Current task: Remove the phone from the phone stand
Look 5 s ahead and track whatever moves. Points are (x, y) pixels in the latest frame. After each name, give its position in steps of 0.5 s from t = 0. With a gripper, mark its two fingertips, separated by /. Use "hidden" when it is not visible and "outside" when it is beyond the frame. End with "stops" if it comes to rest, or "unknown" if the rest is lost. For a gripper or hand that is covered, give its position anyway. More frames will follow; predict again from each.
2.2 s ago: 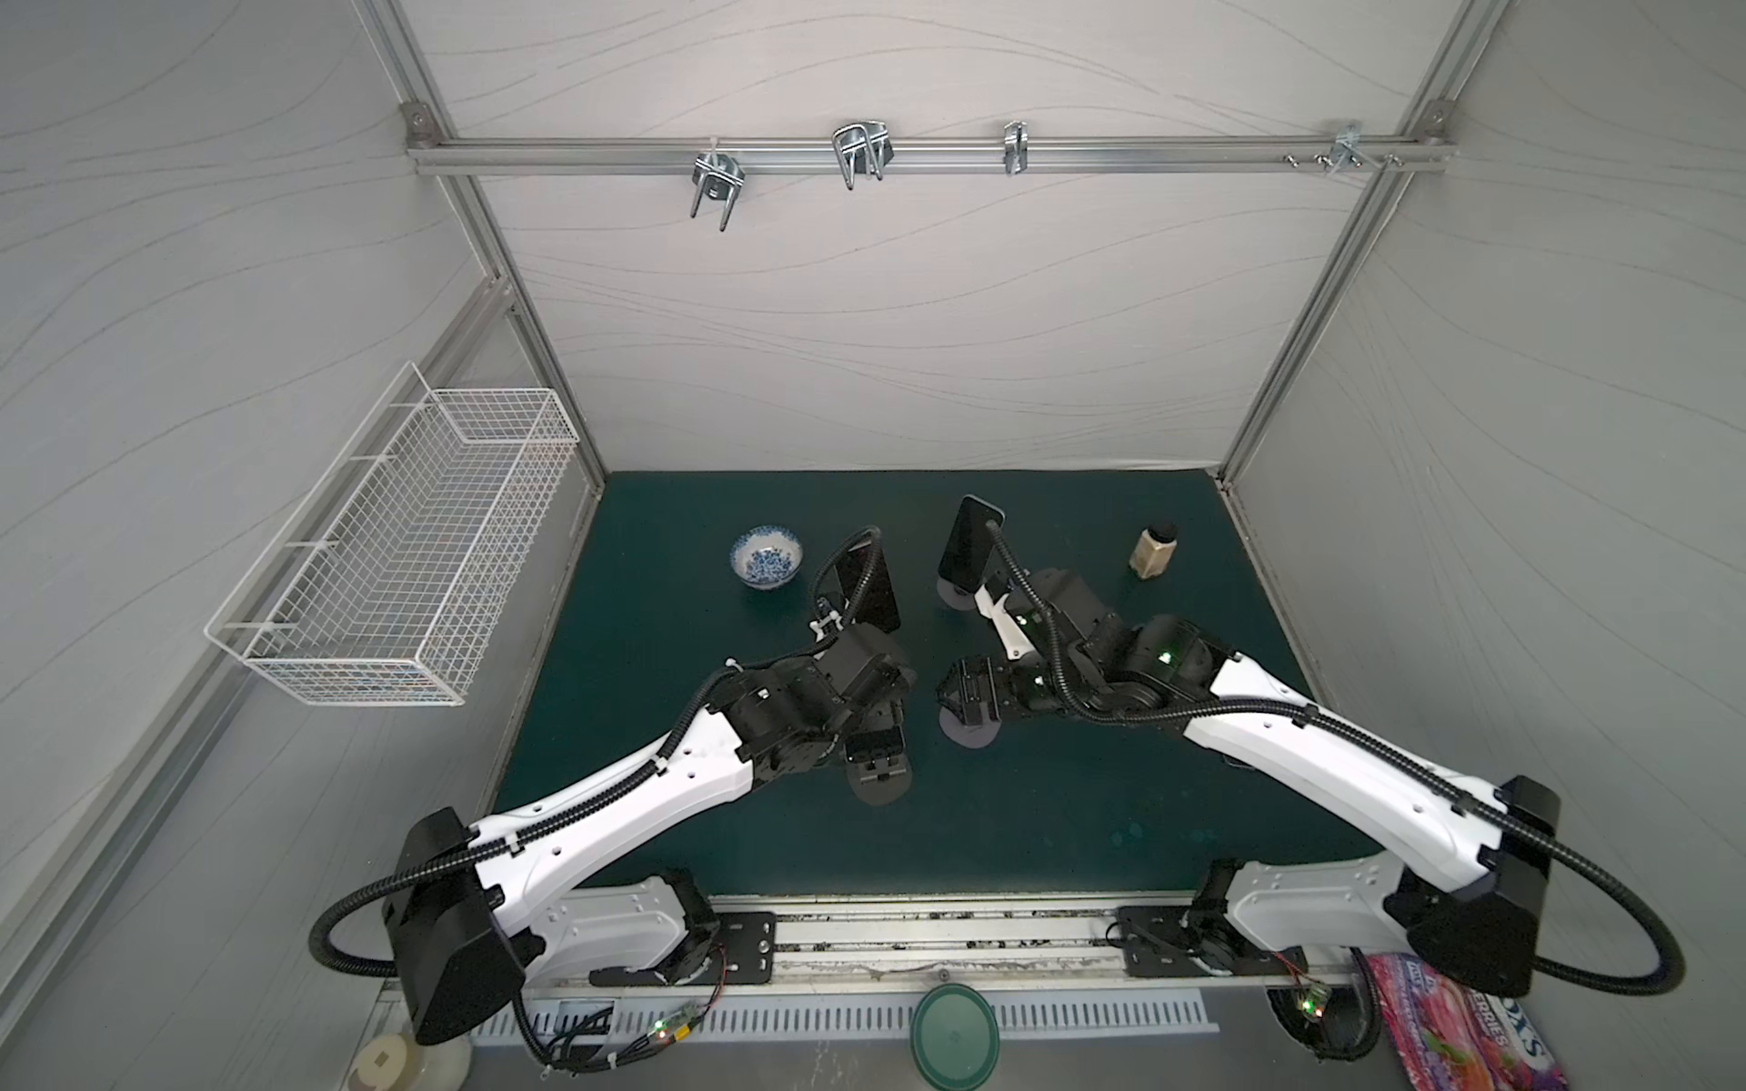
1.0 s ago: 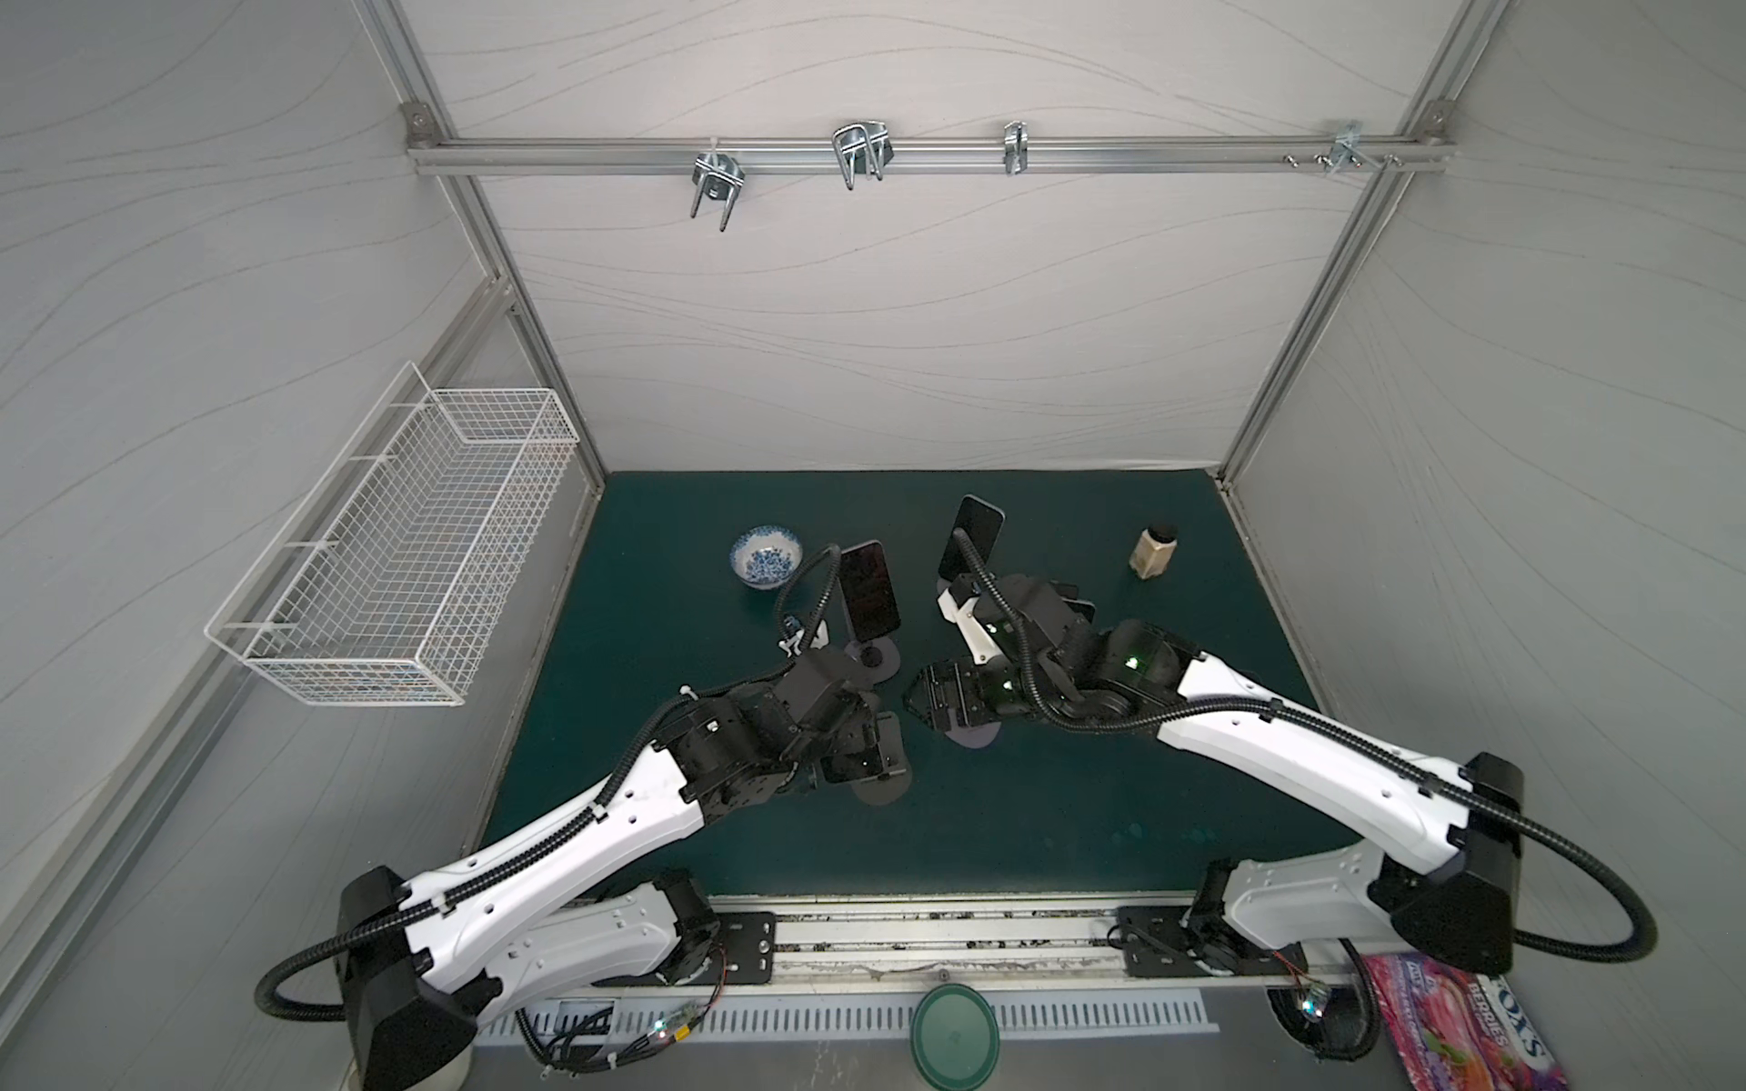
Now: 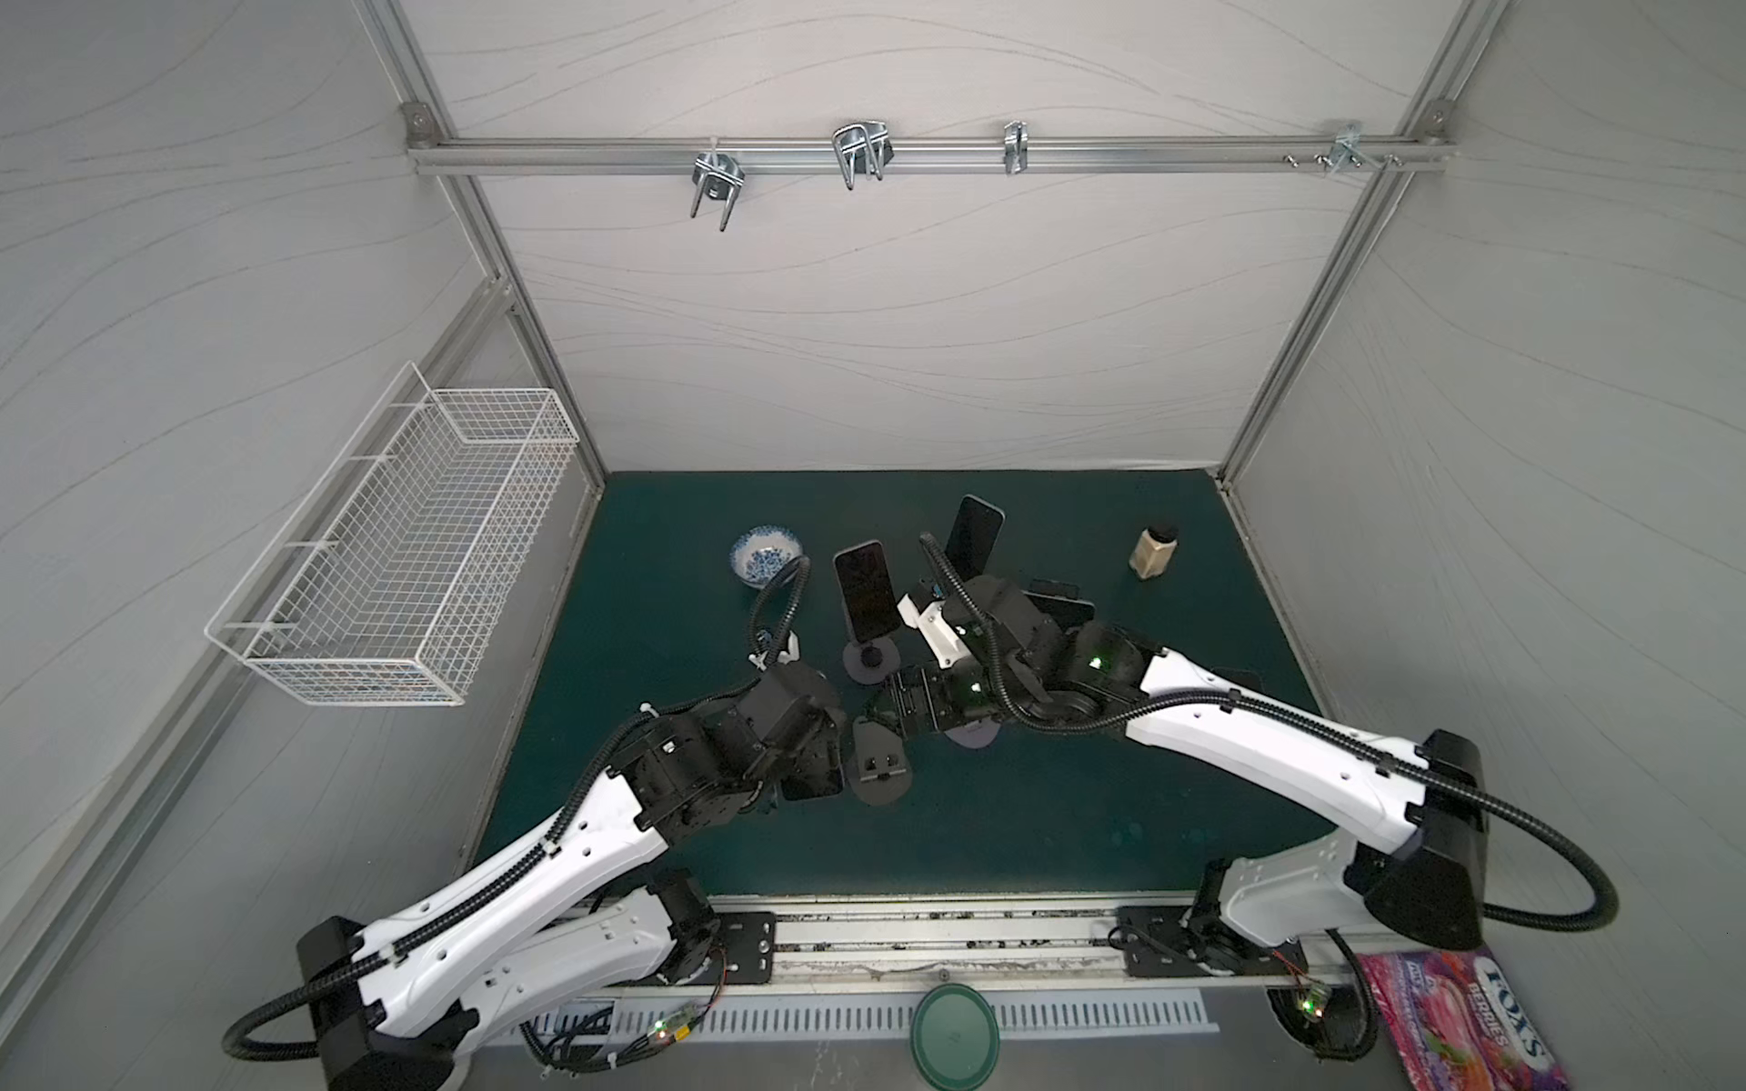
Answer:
black smartphone: (810, 753) (783, 742) (766, 732) (750, 717) (738, 714) (731, 715) stops
left gripper: (786, 753)/(840, 745) (756, 734)/(816, 731) (737, 718)/(800, 715) (719, 702)/(781, 698) (706, 696)/(767, 690) (698, 696)/(761, 688) (696, 683)/(759, 678) stops
right gripper: (889, 734)/(868, 704) (878, 734)/(857, 704) (874, 735)/(852, 706) (859, 744)/(835, 716) (843, 756)/(816, 726) (842, 757)/(815, 727) (839, 763)/(812, 735) (827, 775)/(803, 750) (818, 775)/(793, 750) stops

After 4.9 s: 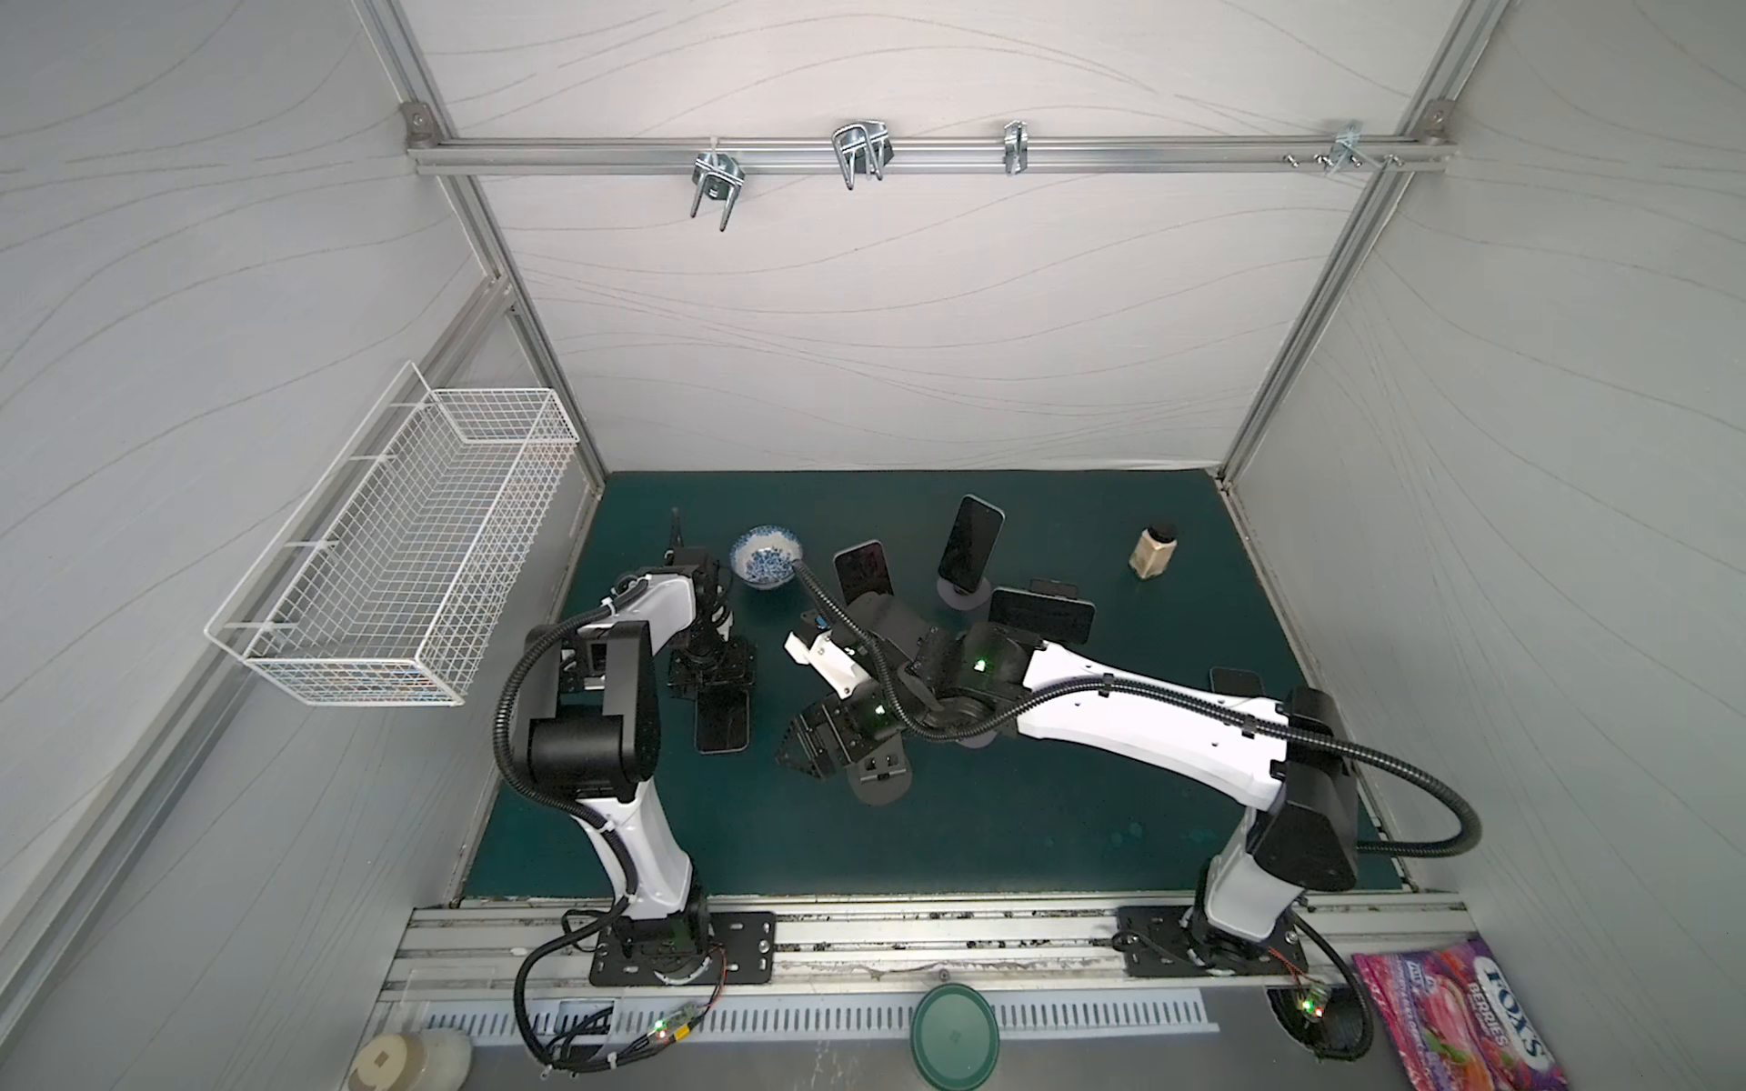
left gripper: (690, 685)/(753, 682) (682, 685)/(751, 679) (674, 682)/(750, 674) (676, 672)/(750, 664) (684, 658)/(748, 650) (695, 653)/(747, 639) (758, 658)/(785, 627) (809, 673)/(818, 621) stops
right gripper: (805, 775)/(780, 753) (810, 780)/(785, 756) (811, 783)/(786, 758) (815, 778)/(791, 753) (874, 693)/(850, 656) (910, 679)/(886, 643) (916, 678)/(892, 642) (908, 677)/(884, 641) (898, 671)/(876, 636) (880, 645)/(863, 607) (876, 631)/(862, 593)

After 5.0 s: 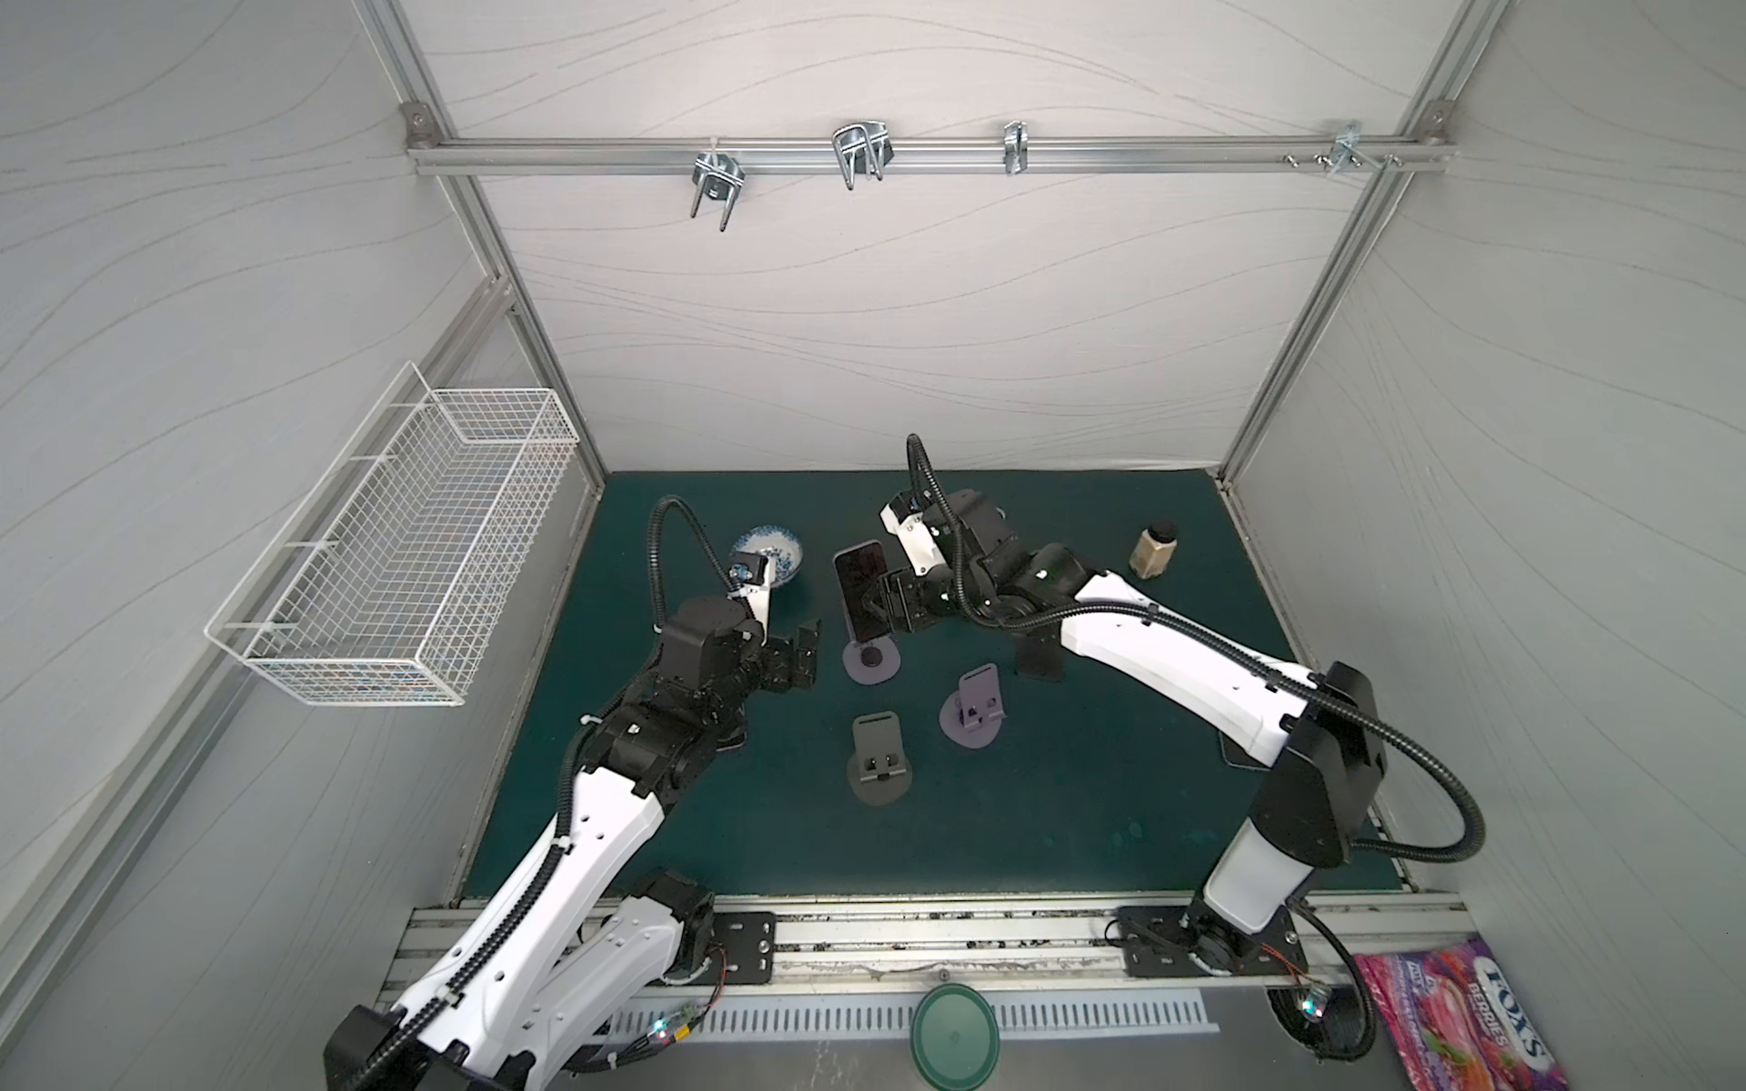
right gripper: (876, 630)/(862, 592) (876, 622)/(862, 584) (870, 613)/(859, 575) (866, 610)/(855, 572) (860, 610)/(849, 571) (852, 612)/(841, 574) (845, 613)/(834, 575) stops

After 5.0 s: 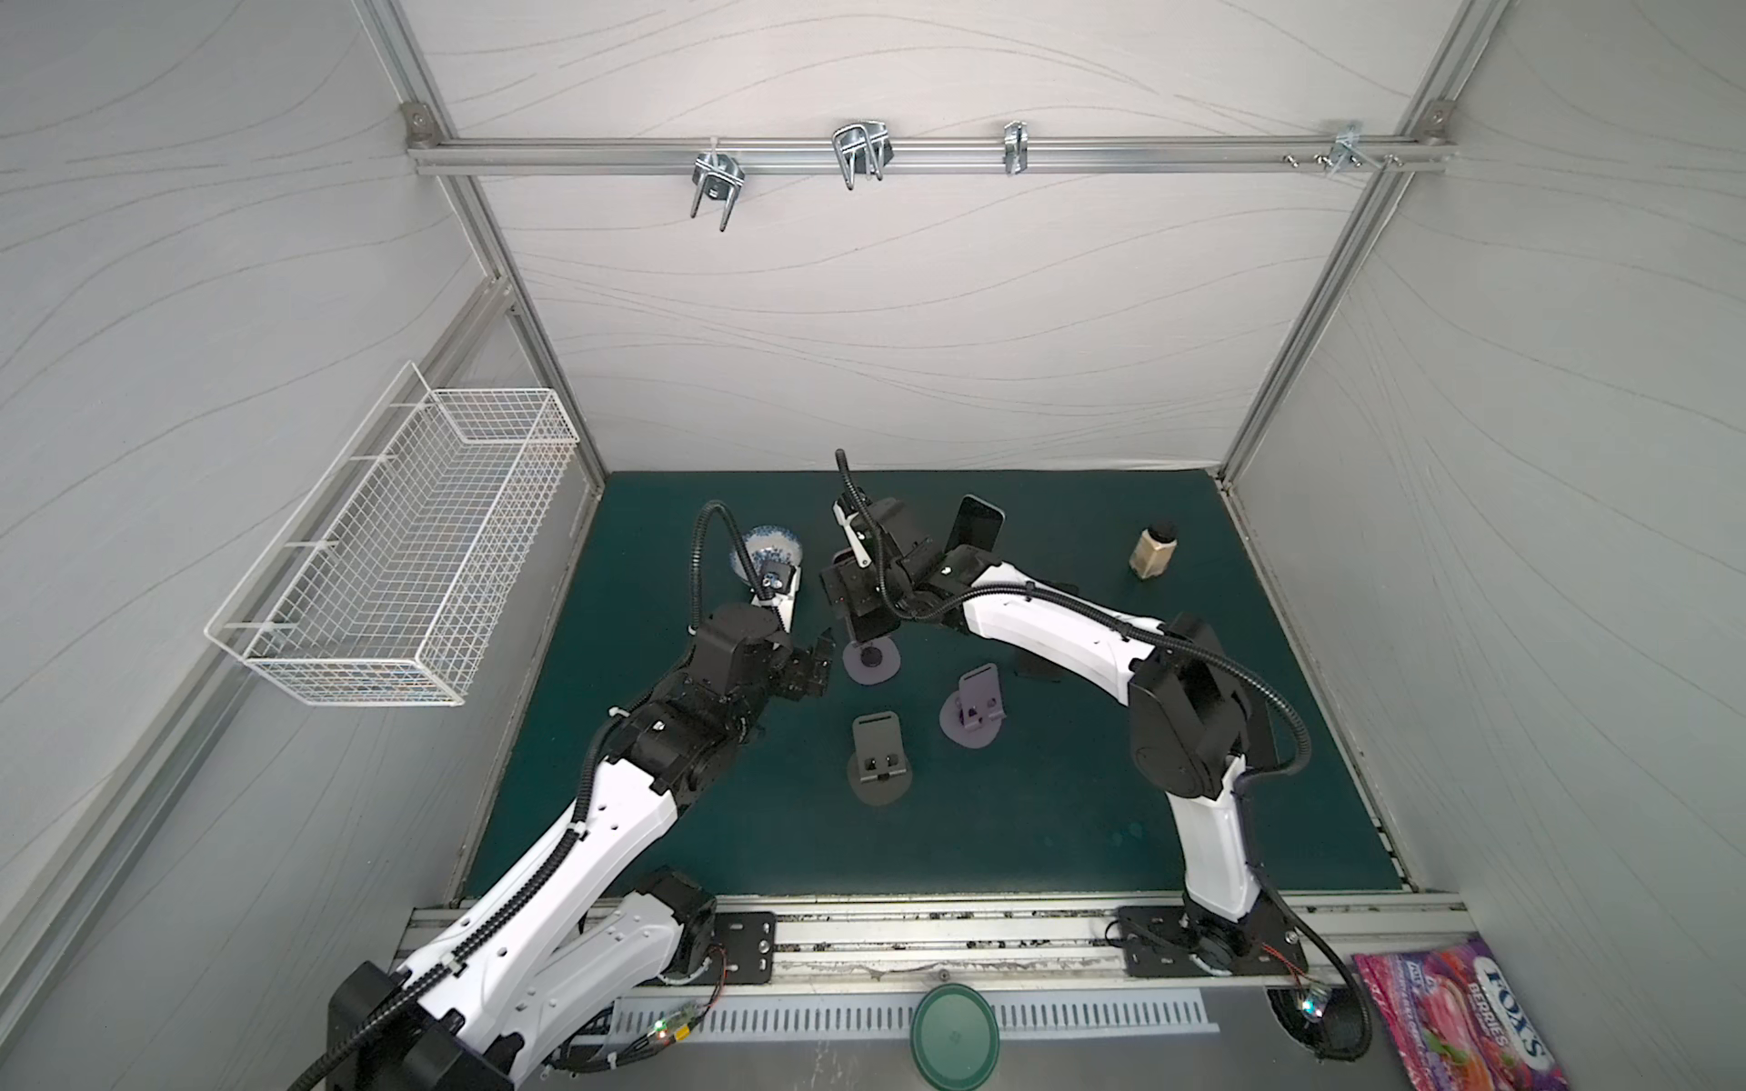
right gripper: (835, 611)/(821, 576) (835, 611)/(821, 576) (835, 611)/(822, 576) (837, 611)/(824, 576) (838, 611)/(824, 576) (849, 610)/(828, 579) (865, 607)/(833, 582) (880, 601)/(838, 584) (889, 595)/(840, 586) stops

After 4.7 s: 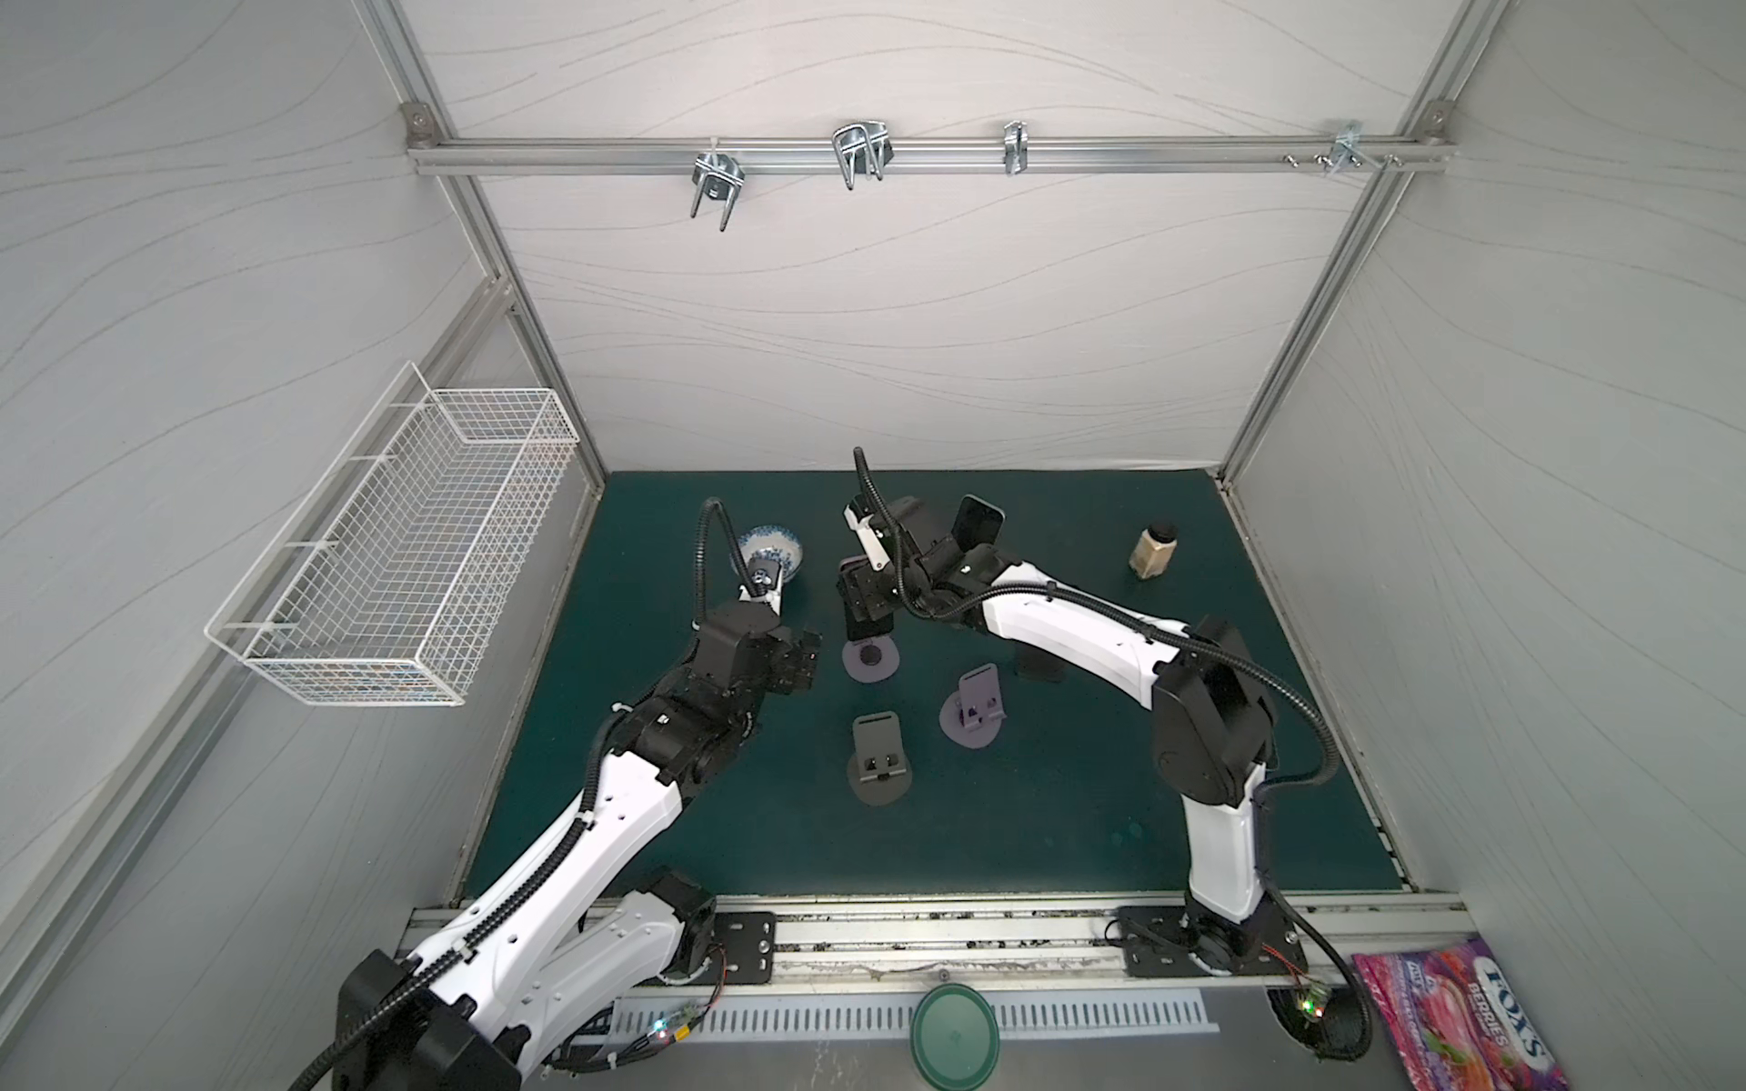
black smartphone with silver edge: (865, 592) (862, 592) (859, 592) (859, 592) (859, 592) (860, 592) (863, 592) (864, 590) (863, 585) (862, 579) (898, 578)
right gripper: (889, 589)/(835, 586) (888, 588)/(832, 586) (887, 586)/(829, 586) (887, 583)/(823, 586) (887, 581)/(821, 586) (888, 581)/(823, 588) (889, 581)/(829, 589) (889, 579)/(832, 587) (889, 574)/(831, 582) (889, 568)/(830, 577) (926, 566)/(863, 573)

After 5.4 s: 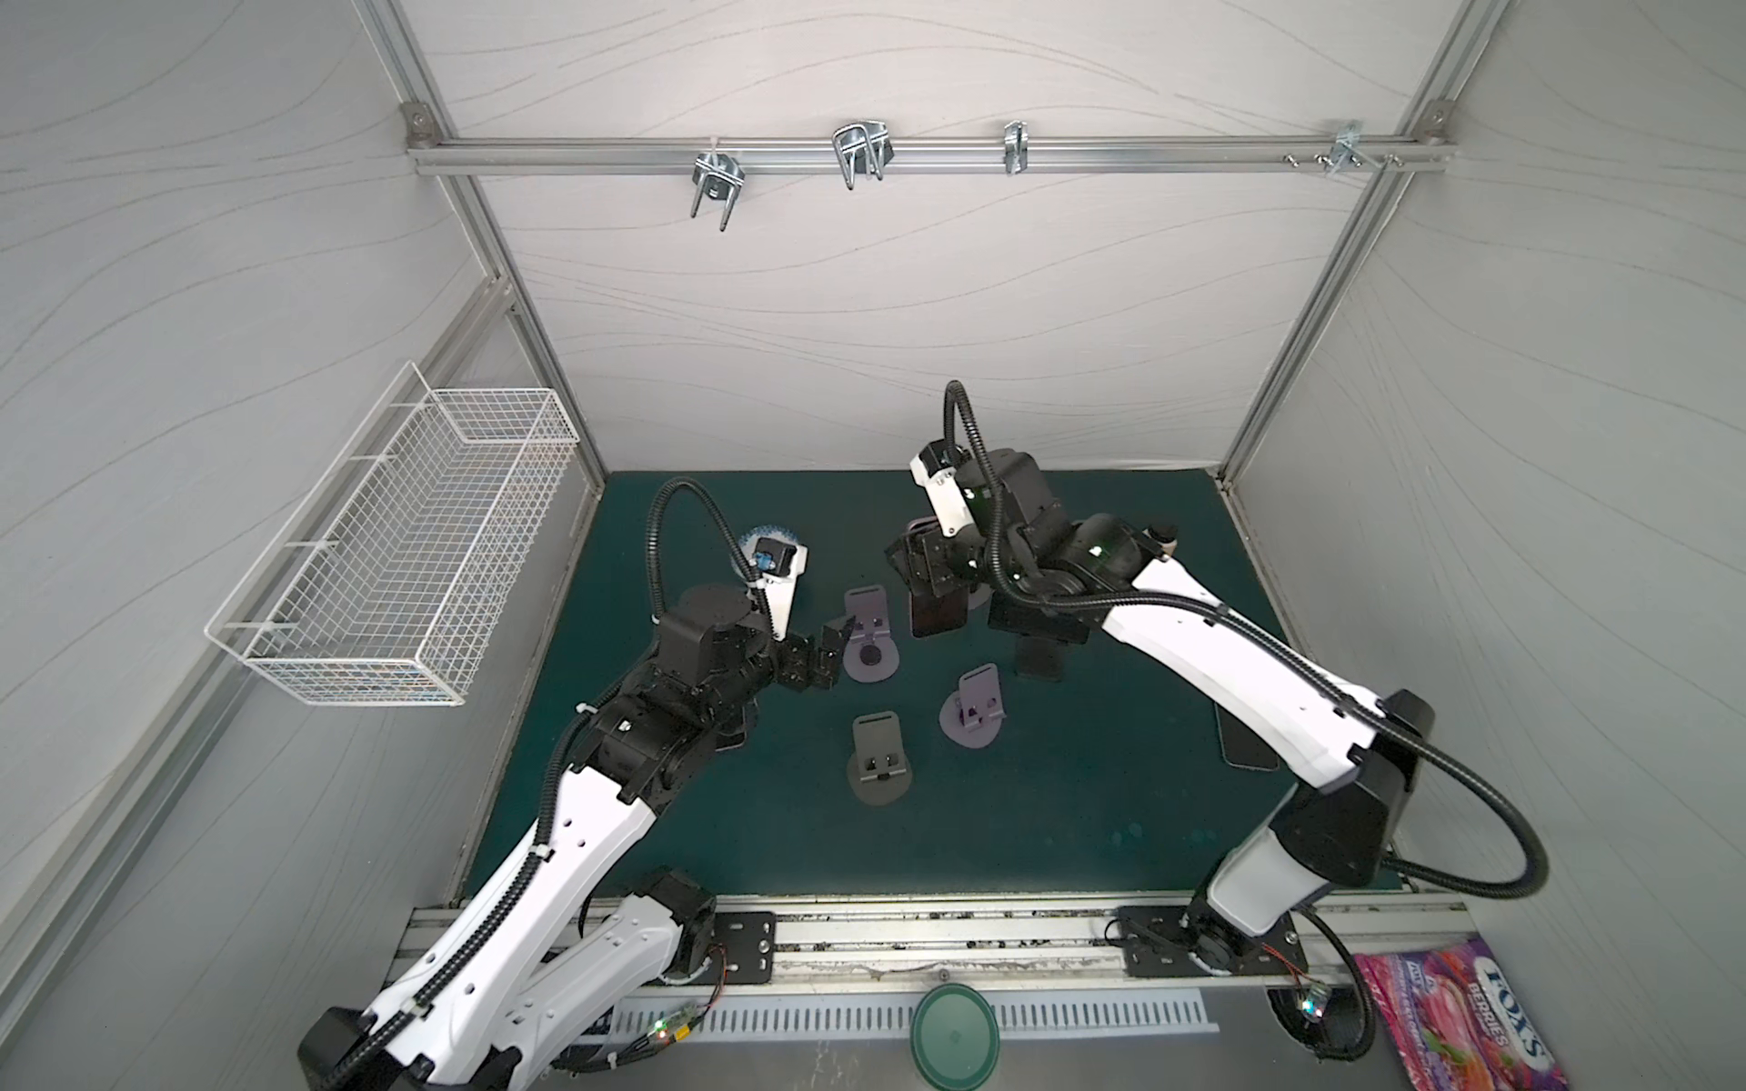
black smartphone with silver edge: (933, 578) (1048, 636) (1129, 706) (1126, 732) (1116, 749) stops
left gripper: (832, 685)/(851, 622) (899, 713)/(930, 658) (971, 756)/(1009, 709) (963, 769)/(1006, 725) (955, 776)/(1003, 734) (950, 780)/(1001, 736) (948, 786)/(1003, 746) (945, 792)/(1002, 752) (942, 797)/(1002, 758) stops
right gripper: (963, 565)/(898, 570) (1084, 618)/(1009, 620) (1168, 685)/(1091, 685) (1162, 708)/(1091, 702) (1154, 725)/(1087, 713) (1146, 731)/(1083, 717) (1147, 729)/(1082, 718) (1149, 727)/(1085, 714) (1151, 724)/(1087, 711) stops

